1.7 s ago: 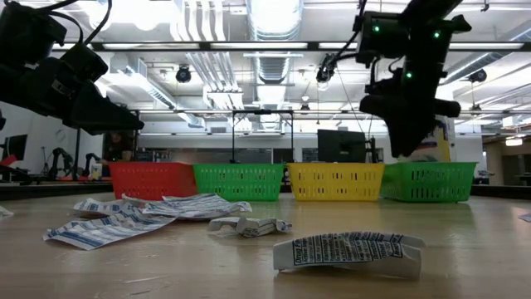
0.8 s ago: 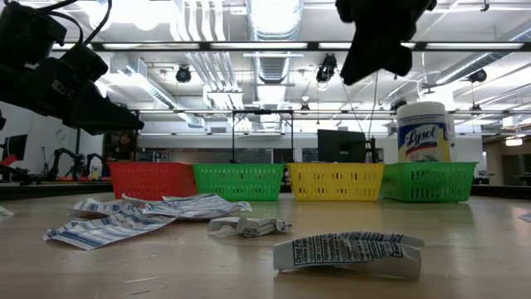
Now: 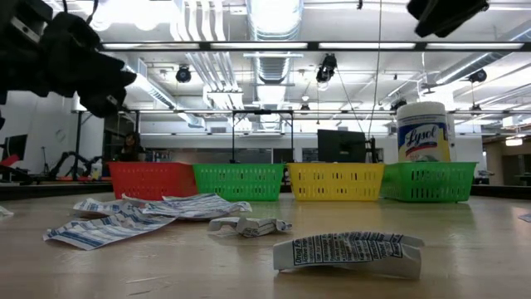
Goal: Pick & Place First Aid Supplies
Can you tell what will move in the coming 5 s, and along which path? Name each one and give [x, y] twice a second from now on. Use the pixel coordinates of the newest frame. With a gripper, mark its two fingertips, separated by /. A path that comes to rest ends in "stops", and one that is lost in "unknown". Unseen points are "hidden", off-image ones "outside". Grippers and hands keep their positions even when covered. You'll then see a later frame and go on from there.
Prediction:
small crumpled white packet: [250, 226] [250, 226] [250, 226] [250, 226] [250, 226] [250, 226] [250, 226] [253, 226] [260, 225] [311, 169] hidden
robot's left gripper: [134, 84]/[124, 75] [155, 45]/[145, 33] [211, 86]/[203, 79] [232, 93]/[225, 78] [258, 118]/[261, 100] [278, 158]/[292, 142] [256, 193]/[271, 187] [253, 232]/[268, 232] [259, 239]/[265, 239] [317, 169]/[317, 169] outside
robot's right gripper: [423, 28]/[417, 34] [452, 2]/[443, 11] [463, 8]/[454, 17] [466, 24]/[457, 32] [466, 28]/[458, 36] [467, 30]/[458, 38] [467, 31]/[458, 38] [467, 30]/[458, 38] [467, 30]/[458, 38] [467, 30]/[458, 38] [468, 51]/[459, 57]

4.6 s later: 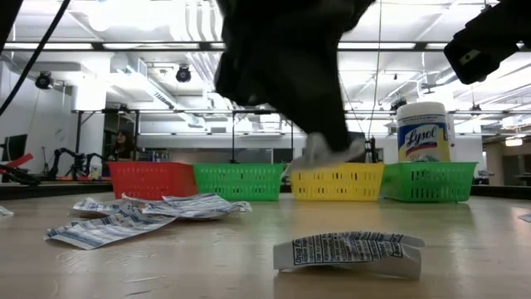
small crumpled white packet: [324, 154] hidden hidden hidden hidden hidden hidden hidden [417, 42] [403, 97] [398, 131]
robot's left gripper: [329, 144]/[329, 144] outside outside outside outside outside outside outside [358, 18]/outside [313, 9]/outside [244, 25]/[235, 7]
robot's right gripper: [467, 30]/[458, 38] [467, 60]/[458, 66] [471, 21]/[458, 26] outside/[434, 10] outside outside outside [439, 2]/[439, 2] [425, 60]/[425, 60] [410, 119]/[410, 119] [404, 135]/[404, 135]

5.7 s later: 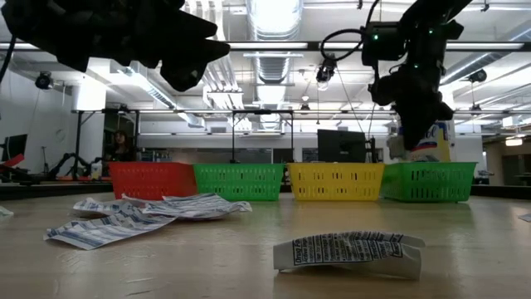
small crumpled white packet: [401, 147] [388, 143] [401, 151] [412, 158] [426, 160] hidden hidden hidden hidden hidden hidden
green plastic basket: [427, 182] [427, 182] [427, 182] [427, 182] [437, 182] stops
robot's left gripper: [227, 44]/[217, 28] [225, 42]/[214, 25] [225, 41]/[214, 25] [225, 41]/[213, 25] [224, 41]/[213, 25] [224, 43]/[213, 27] [220, 41]/[207, 24] [221, 30]/[210, 11] [255, 64]/[250, 46] [305, 98]/[301, 81] [366, 144]/[377, 127]
robot's right gripper: [409, 150]/[409, 150] [394, 143]/[394, 143] [406, 155]/[406, 155] [413, 172]/[413, 172] [430, 169]/[434, 170] [409, 143]/[413, 144] [414, 85]/[414, 89] outside/[429, 4] outside/[446, 2] [454, 8]/[448, 15] [455, 6]/[449, 13]

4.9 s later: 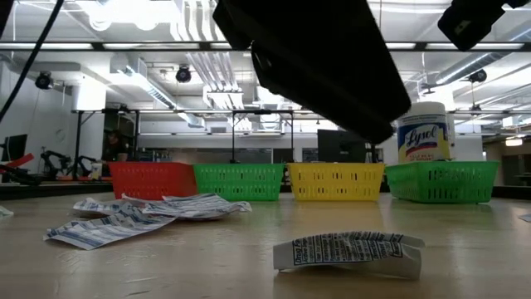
white Drug Facts packet: [348, 253] [348, 253] [348, 253] [350, 254] [354, 255] [360, 253] [412, 146] hidden hidden hidden hidden
robot's left gripper: [365, 132]/[373, 115] [356, 163]/[369, 148] [340, 172]/[351, 158] [313, 206]/[317, 201] [309, 263]/[314, 277] [310, 264]/[313, 270] [357, 150]/[358, 148] outside outside outside outside
robot's right gripper: [454, 7]/[448, 14] outside/[452, 5] [461, 12]/[454, 19] [461, 11]/[454, 18] [461, 11]/[454, 18] [461, 11]/[454, 18] [462, 14]/[455, 21] outside outside/[450, 2] outside outside

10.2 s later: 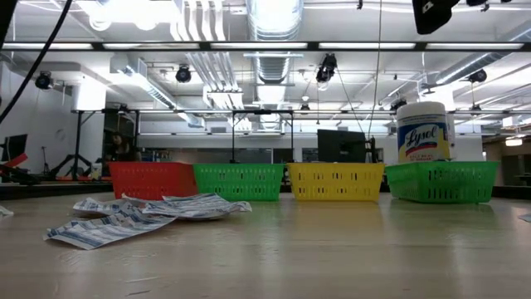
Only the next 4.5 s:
robot's left gripper: outside outside outside outside outside outside outside [319, 15]/[328, 16] [277, 61]/[285, 63] [239, 84]/[246, 84]
robot's right gripper: outside outside outside outside outside outside outside [387, 16]/[387, 16] [404, 85]/[404, 85] [419, 127]/[415, 129]

